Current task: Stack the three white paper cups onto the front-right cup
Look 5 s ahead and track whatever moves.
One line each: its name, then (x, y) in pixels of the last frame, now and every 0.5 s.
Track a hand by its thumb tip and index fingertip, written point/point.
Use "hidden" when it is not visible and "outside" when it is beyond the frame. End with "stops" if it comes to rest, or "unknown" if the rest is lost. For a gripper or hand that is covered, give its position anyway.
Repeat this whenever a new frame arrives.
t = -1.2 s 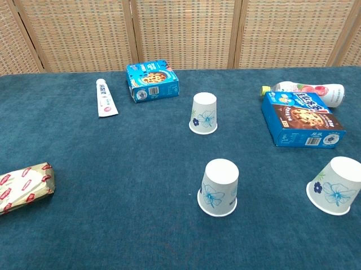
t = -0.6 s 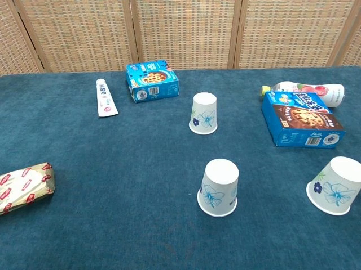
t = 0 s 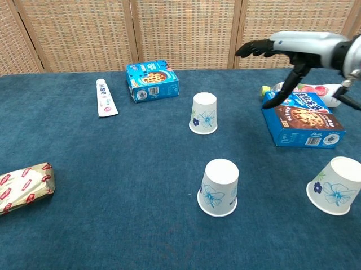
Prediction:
white floral paper cup: (204, 114) (204, 114) (204, 113) (204, 112) (201, 105) (248, 107) (321, 121) (358, 138) (353, 151) (350, 163) (339, 179)
five-fingered robot hand: (263, 107)/(236, 55) (214, 119)/(197, 80) (205, 116)/(194, 92) (204, 113)/(197, 93) (203, 106)/(193, 84) (257, 111)/(237, 86) (331, 127)/(311, 98) (360, 144)/(353, 114) (360, 157)/(348, 128) (360, 166)/(341, 132) (360, 166)/(325, 119)

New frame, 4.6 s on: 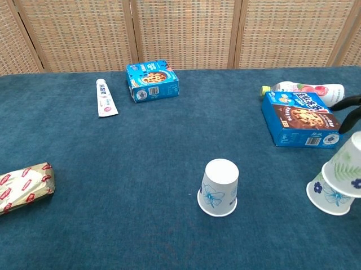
white floral paper cup: (350, 165) (337, 183) stops
white floral paper cup: (218, 188) (218, 188) (218, 188) (218, 188) (217, 186) (216, 180) (254, 143) (326, 124) (359, 139) (354, 160) (343, 175)
five-fingered robot hand: (360, 168)/(340, 132) (360, 166)/(322, 115) (282, 192)/(234, 139) (237, 201)/(190, 149) (227, 194)/(194, 158) (225, 185)/(201, 159) (269, 149)/(241, 121) (336, 130)/(318, 100) (360, 144)/(357, 112) (360, 159)/(353, 121) outside

